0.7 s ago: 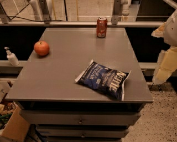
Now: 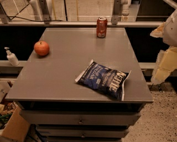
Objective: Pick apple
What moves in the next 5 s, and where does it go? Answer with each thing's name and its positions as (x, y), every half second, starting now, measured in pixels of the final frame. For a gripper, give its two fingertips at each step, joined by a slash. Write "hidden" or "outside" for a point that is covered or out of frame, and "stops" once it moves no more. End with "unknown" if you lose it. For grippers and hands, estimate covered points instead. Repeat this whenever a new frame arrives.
robot gripper: (155, 82)/(151, 34) (133, 81)/(132, 37) (112, 79)/(113, 40) (97, 77)/(100, 41) (93, 76)/(100, 41) (80, 70)/(91, 40) (68, 65)/(82, 40) (56, 62)/(70, 39) (44, 59)/(59, 38) (32, 56)/(48, 36) (25, 55)/(38, 37)

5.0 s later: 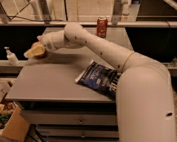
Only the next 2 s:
red apple: (39, 49) (38, 50) (41, 47) (47, 41) (53, 36)
robot gripper: (25, 55)/(38, 37) (26, 54)/(36, 40) (30, 50)/(39, 37) (36, 44)/(44, 32) (42, 38)/(50, 26)

